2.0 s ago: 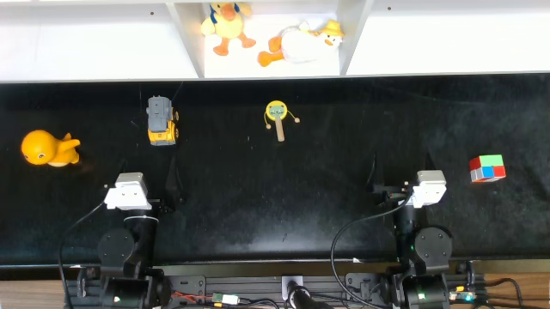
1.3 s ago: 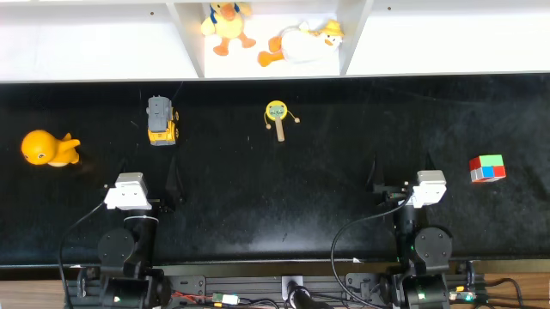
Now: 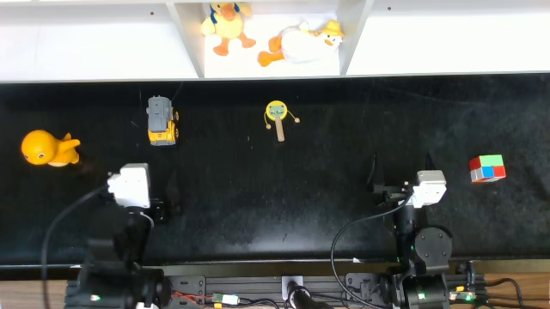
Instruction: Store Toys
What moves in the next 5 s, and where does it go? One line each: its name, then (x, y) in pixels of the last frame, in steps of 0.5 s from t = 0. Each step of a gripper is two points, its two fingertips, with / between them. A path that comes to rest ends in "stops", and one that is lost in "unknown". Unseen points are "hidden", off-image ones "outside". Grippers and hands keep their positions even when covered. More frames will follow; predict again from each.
orange rubber duck: (50, 149) (50, 149) (50, 149) (50, 149) (50, 149) (49, 149) (48, 143) (43, 114) (40, 82) (37, 75) (44, 61)
robot's left gripper: (128, 171)/(173, 171) (70, 158)/(119, 157) (11, 166)/(64, 164) (12, 166)/(61, 163) (16, 156)/(62, 155) (19, 150)/(59, 148) (35, 149)/(42, 149) (25, 108)/(31, 108) (24, 83)/(29, 82) (20, 77)/(27, 75) (25, 60)/(32, 59)

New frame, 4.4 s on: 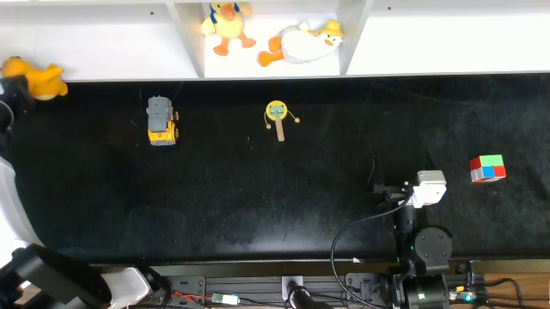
orange rubber duck: (33, 79) (44, 63) (43, 55) (43, 49) stops
robot's left gripper: (17, 79)/(24, 78) (27, 63)/(34, 62) (20, 51)/(28, 50) (30, 45)/(38, 44) (28, 44)/(40, 42) (12, 48)/(58, 40) (12, 47)/(58, 40) (15, 63)/(61, 55) (58, 116)/(108, 110) (132, 142)/(174, 138) (141, 136)/(179, 129)

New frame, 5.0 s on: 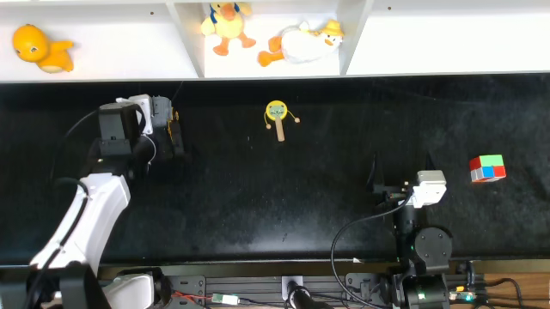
yellow and grey toy truck: (162, 121) (162, 121) (161, 121) (156, 118) (149, 91) (142, 58) (143, 51) (146, 50) stops
robot's left gripper: (141, 136)/(179, 129) (139, 129)/(177, 124) (142, 124)/(173, 123) (145, 121)/(165, 121) (128, 111)/(150, 110) (125, 63)/(148, 62) (134, 49)/(155, 48) (126, 57)/(168, 53) (110, 101)/(158, 100) (116, 141)/(167, 144) (128, 157)/(175, 160)

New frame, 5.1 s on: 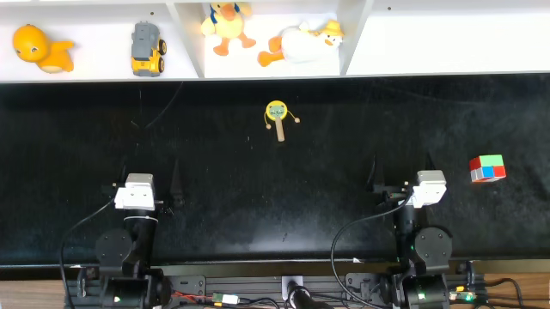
robot's right gripper: (379, 154)/(427, 153) (379, 154)/(427, 153) (381, 159)/(427, 165) (319, 170)/(365, 166) (277, 146)/(319, 140) (265, 125)/(306, 124) (266, 140)/(306, 135) (267, 140)/(306, 134) (272, 137)/(298, 132) (282, 134)/(287, 133) (329, 151)/(334, 151)

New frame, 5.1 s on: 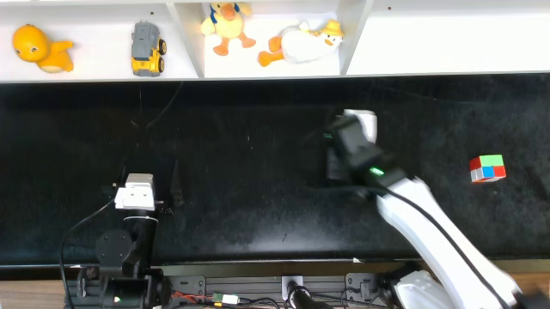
robot's right gripper: (350, 156)/(355, 156) (409, 132)/(415, 132) (396, 66)/(401, 65) (383, 52)/(388, 51) (374, 57)/(398, 52) (377, 75)/(421, 68) (420, 155)/(471, 157) (424, 154)/(475, 154) (489, 183)/(541, 185) (478, 189)/(520, 184) (470, 172)/(511, 167)

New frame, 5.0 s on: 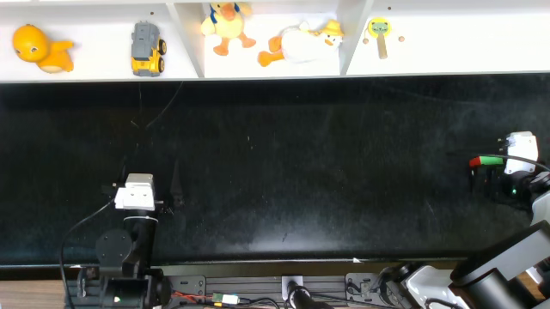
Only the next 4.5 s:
multicoloured puzzle cube: (487, 168) (487, 168) (486, 168) (484, 153) (492, 91) (485, 49) (479, 38) stops
robot's right gripper: (470, 172)/(511, 167) (466, 173)/(507, 169) (475, 172)/(496, 171) (470, 161)/(490, 160) (489, 86)/(512, 80) (475, 48)/(495, 43) (460, 49)/(500, 41) (446, 90)/(488, 82) (366, 104)/(410, 94) (369, 146)/(416, 141)

